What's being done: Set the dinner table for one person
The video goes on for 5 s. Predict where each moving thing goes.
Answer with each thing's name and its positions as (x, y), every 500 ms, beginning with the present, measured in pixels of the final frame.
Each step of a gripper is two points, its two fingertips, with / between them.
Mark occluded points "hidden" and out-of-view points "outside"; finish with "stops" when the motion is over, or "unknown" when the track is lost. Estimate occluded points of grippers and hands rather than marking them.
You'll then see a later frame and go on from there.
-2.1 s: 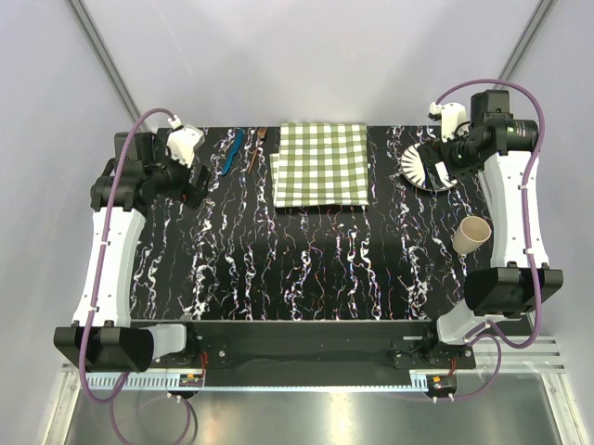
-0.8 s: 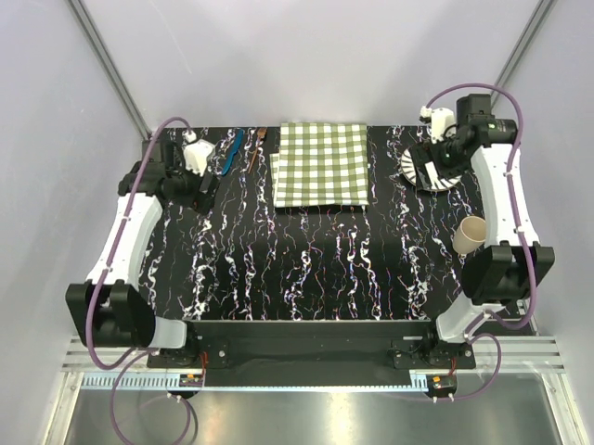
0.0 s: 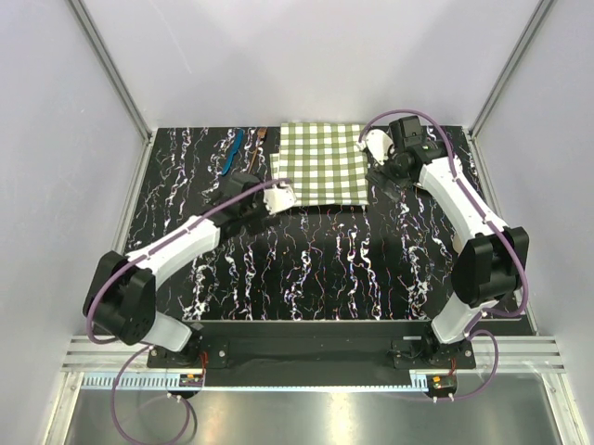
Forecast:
green checkered cloth placemat: (321, 164) (321, 164) (321, 164) (320, 164) (310, 168) (298, 173) (311, 181) (322, 200) (333, 210) (338, 212) (338, 212)
robot's left gripper: (248, 190)/(261, 219) (273, 195)/(279, 223) (282, 201)/(282, 201) (282, 181)/(282, 181) (269, 123)/(269, 123) (292, 125)/(292, 125) (328, 146)/(328, 146) (358, 174)/(358, 174) (385, 183)/(386, 219) (278, 163)/(286, 195) (279, 220)/(274, 252)
robot's right gripper: (393, 194)/(412, 169) (403, 199)/(423, 173) (407, 194)/(427, 168) (407, 196)/(427, 170) (392, 216)/(413, 194) (387, 196)/(408, 173) (418, 179)/(445, 162) (446, 158)/(480, 148) (447, 158)/(481, 147) (413, 194)/(436, 169) (398, 220)/(408, 190)

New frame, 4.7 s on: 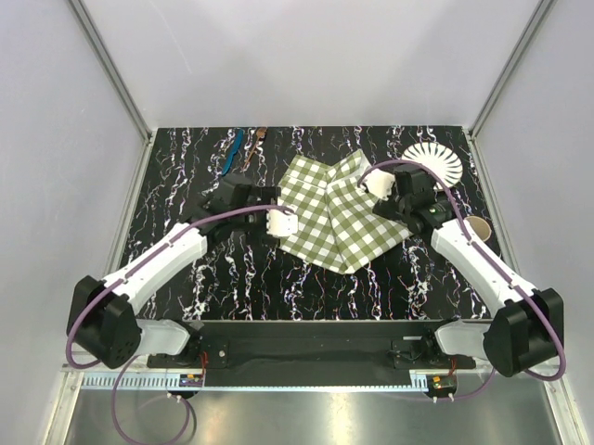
green checkered cloth placemat: (338, 212) (338, 212) (338, 212) (338, 212) (338, 212) (338, 207) (342, 171) (331, 162) (330, 167) (321, 208) (314, 220)
robot's left gripper: (273, 198)/(273, 231) (276, 238)/(269, 268) (278, 223)/(273, 252) (279, 220)/(274, 245) (277, 220)/(272, 245) (270, 237)/(270, 237) (252, 172)/(252, 172) (239, 138)/(239, 138) (230, 122)/(230, 122) (225, 179)/(225, 179) (211, 179)/(211, 179)
robot's right gripper: (405, 207)/(420, 178) (398, 228)/(407, 198) (398, 231)/(407, 201) (401, 249)/(409, 219) (395, 261)/(394, 233) (386, 234)/(386, 234) (396, 180)/(396, 180) (403, 144)/(403, 144) (408, 138)/(408, 138) (412, 200)/(412, 200) (407, 180)/(407, 180)

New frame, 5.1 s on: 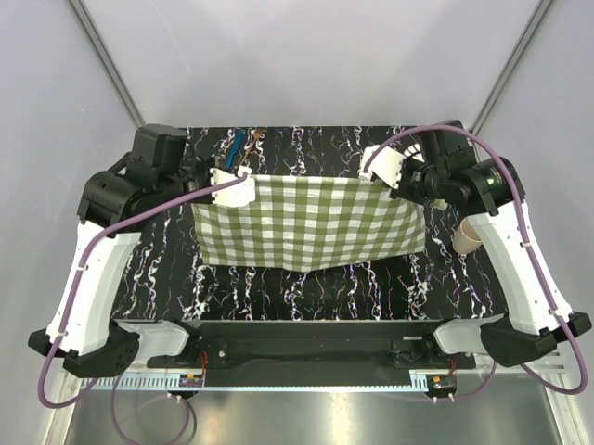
green checkered cloth placemat: (312, 221) (314, 233) (315, 229) (314, 226) (313, 216) (311, 205) (309, 207) (307, 210) stops
robot's left gripper: (211, 175)/(211, 175) (214, 193)/(214, 193) (220, 198)/(220, 198) (229, 187)/(229, 187) (230, 167)/(230, 167) (233, 156)/(233, 156) (233, 143)/(236, 162) (228, 143)/(234, 171) (231, 176)/(235, 204) (234, 178)/(238, 202) (237, 198)/(237, 211)
robot's right gripper: (405, 188)/(405, 188) (399, 204)/(399, 204) (395, 213)/(395, 213) (396, 196)/(396, 196) (389, 169)/(389, 169) (378, 158)/(378, 158) (372, 164)/(378, 143) (375, 167)/(382, 149) (386, 200)/(391, 187) (380, 197)/(383, 191) (377, 213)/(378, 210)

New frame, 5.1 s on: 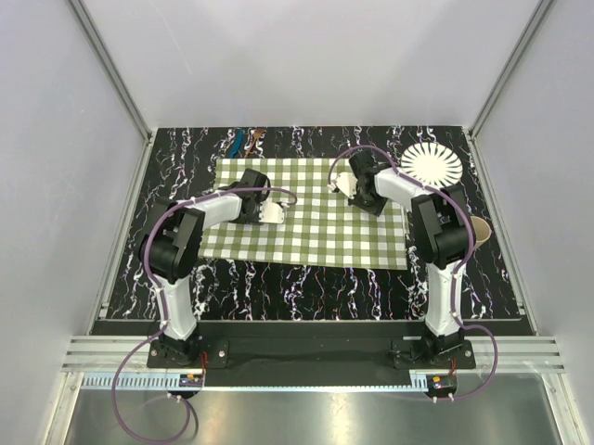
robot's left gripper: (237, 203)/(236, 216) (236, 222)/(233, 236) (231, 195)/(233, 218) (227, 202)/(225, 224) (229, 237)/(223, 255) (226, 183)/(225, 208) (231, 165)/(227, 189) (234, 167)/(230, 184) (229, 178)/(229, 178) (227, 182)/(227, 182) (227, 184)/(227, 184)
robot's right gripper: (377, 215)/(378, 213) (386, 235)/(387, 233) (377, 212)/(382, 203) (375, 189)/(380, 179) (375, 187)/(381, 176) (378, 190)/(384, 173) (387, 178)/(391, 160) (386, 171)/(386, 168) (383, 166)/(389, 148) (369, 171)/(383, 154) (364, 187)/(376, 169)

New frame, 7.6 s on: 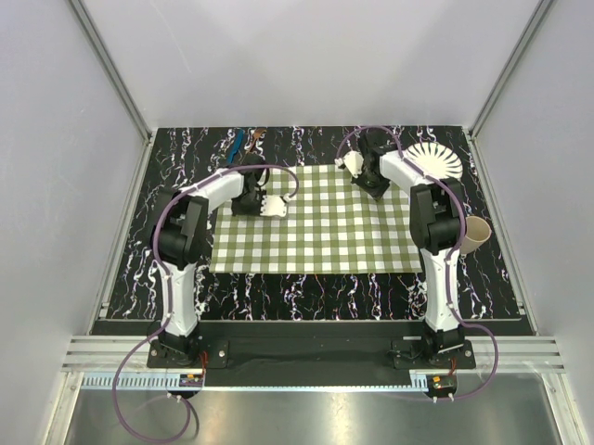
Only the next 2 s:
green checkered cloth placemat: (317, 221) (313, 228) (309, 235) (304, 243) (300, 250)
robot's left gripper: (242, 215)/(242, 215) (241, 218)/(242, 219) (236, 236)/(236, 236) (225, 250)/(225, 251) (216, 224)/(227, 247)
robot's right gripper: (376, 200)/(377, 199) (371, 209)/(373, 207) (373, 223)/(374, 222) (371, 249)/(372, 248) (372, 236)/(374, 233)

